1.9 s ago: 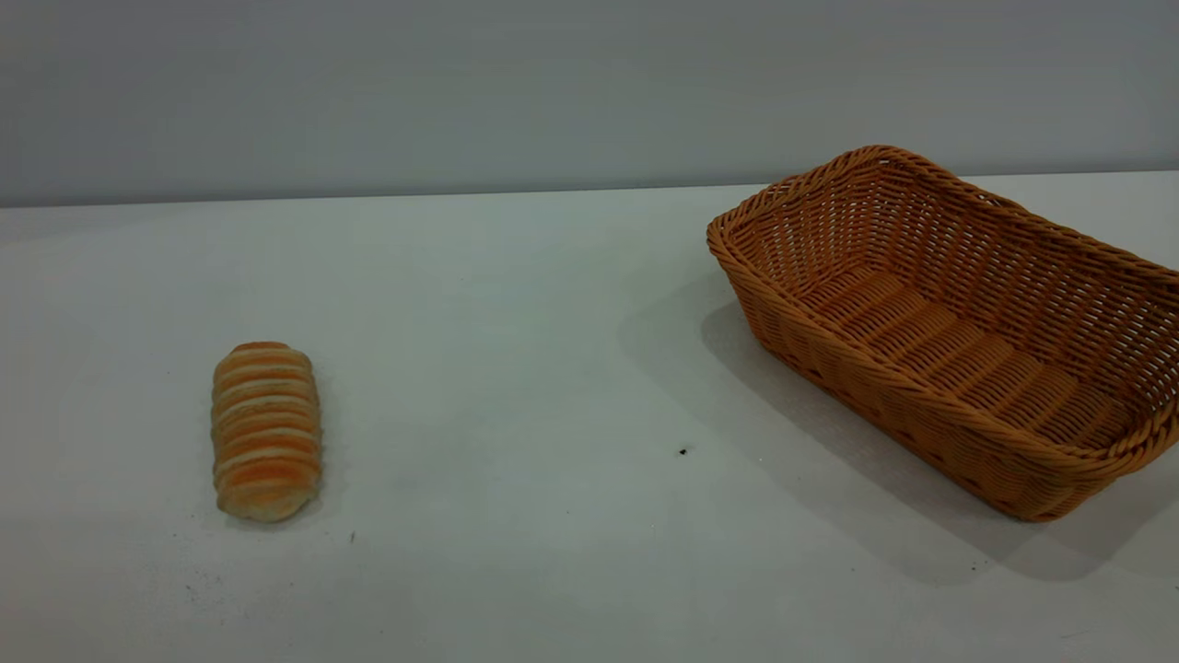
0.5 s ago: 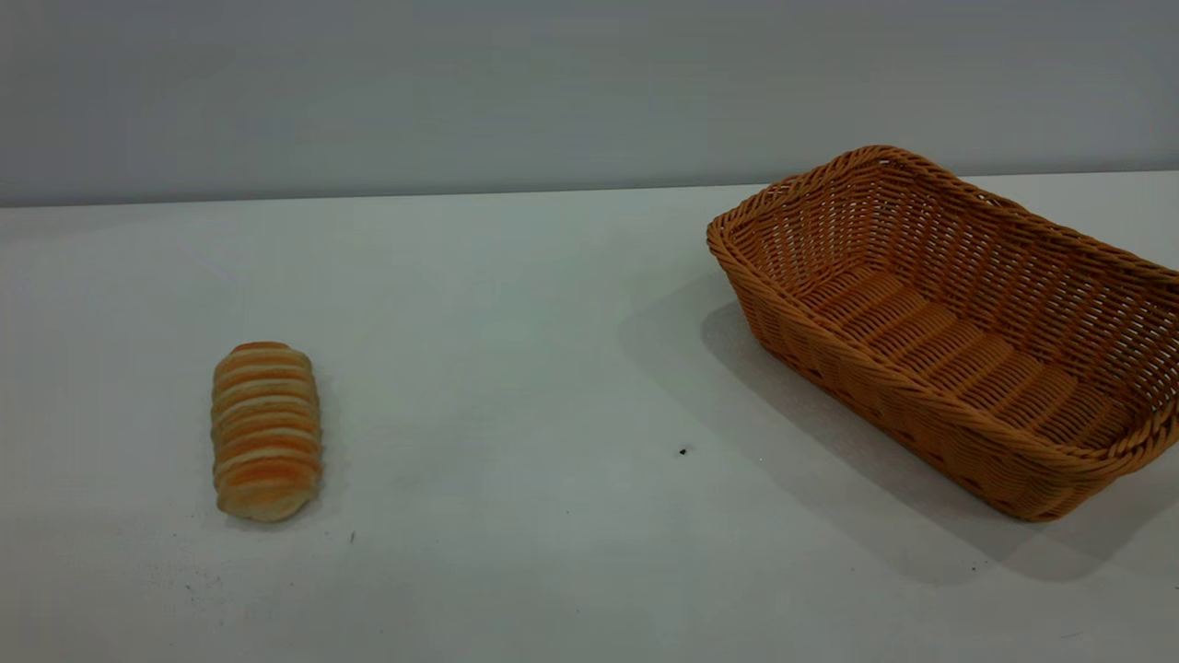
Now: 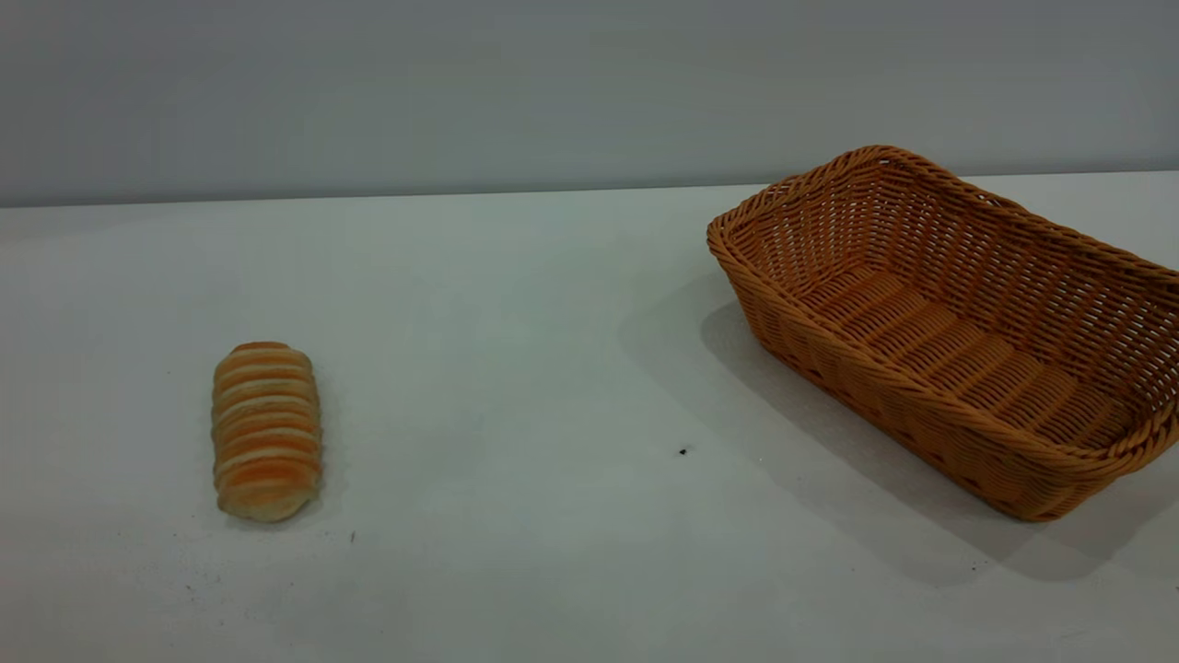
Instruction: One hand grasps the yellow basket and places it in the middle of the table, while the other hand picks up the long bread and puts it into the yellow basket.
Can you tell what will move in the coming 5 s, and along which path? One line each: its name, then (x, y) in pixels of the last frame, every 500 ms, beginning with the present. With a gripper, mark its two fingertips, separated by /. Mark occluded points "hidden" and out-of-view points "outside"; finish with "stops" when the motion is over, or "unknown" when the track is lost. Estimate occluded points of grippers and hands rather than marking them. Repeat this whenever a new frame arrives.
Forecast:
yellow-brown wicker basket: (956, 335) (956, 335) (956, 335) (956, 335) (956, 335) (956, 335) (956, 335) (955, 333) (928, 340) (858, 360) (708, 389)
robot's right gripper: outside outside outside outside outside (1177, 309)/outside (1143, 356)/outside (1126, 398)/outside (1156, 397)/(1173, 404) (1093, 339)/(1109, 343) (909, 366)/(923, 370)

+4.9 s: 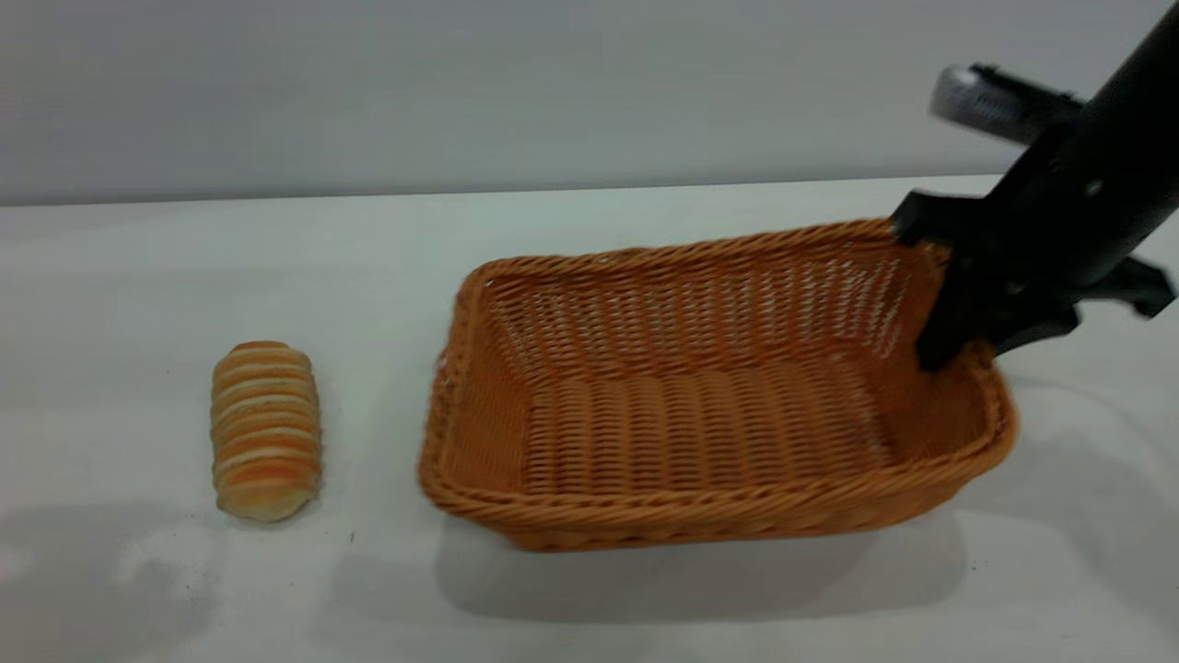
yellow-brown wicker basket: (715, 389) (670, 389) (647, 389) stops
long ridged bread: (265, 431) (265, 431) (265, 431) (265, 431) (270, 429) (276, 412) (273, 285) (370, 120) (502, 215) (553, 328) (560, 372)
robot's left gripper: outside outside outside/(43, 245) (88, 381)/(186, 368) (180, 434)/(264, 419) (249, 428)/(292, 420) (244, 308)/(252, 307) (352, 117)/(361, 116) (500, 266)/(508, 266) (500, 262)/(557, 273) (192, 80)/(283, 104)
robot's right gripper: (929, 354)/(943, 358) (860, 354)/(883, 358) (829, 340)/(914, 343) (837, 200)/(909, 200) (840, 132)/(913, 134) (803, 127)/(870, 131) (791, 123)/(855, 126) (791, 125)/(854, 126) (791, 125)/(853, 126) (795, 98)/(856, 98) outside

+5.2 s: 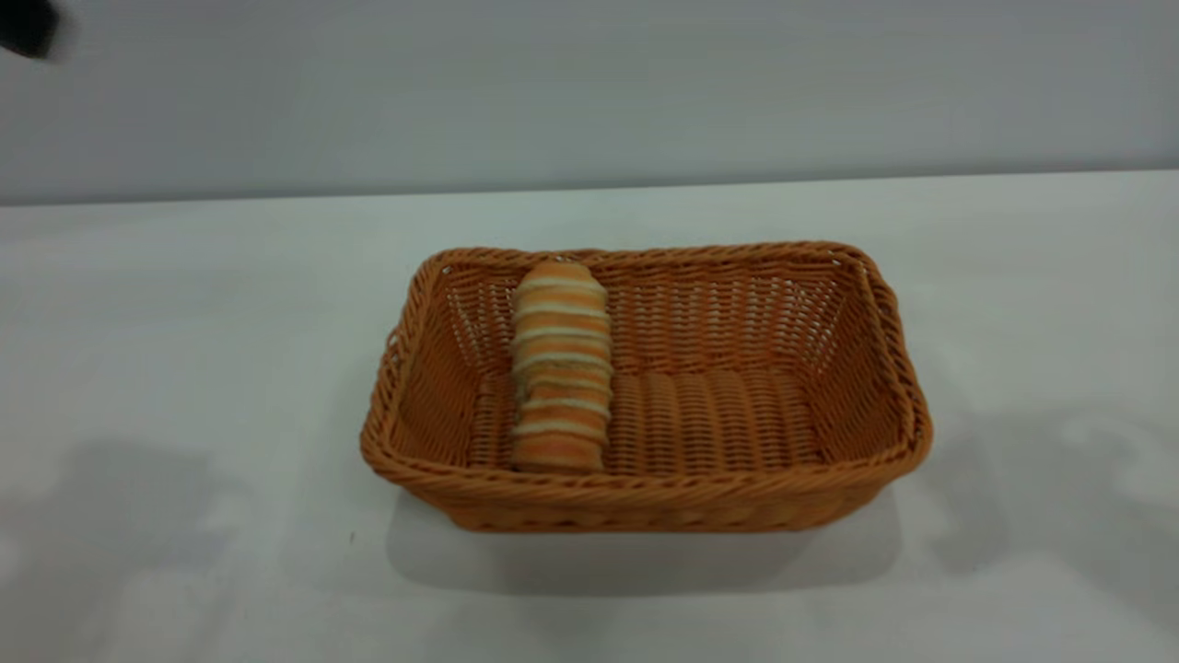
robot's left gripper: outside/(52, 32) outside outside outside outside outside outside outside outside outside outside

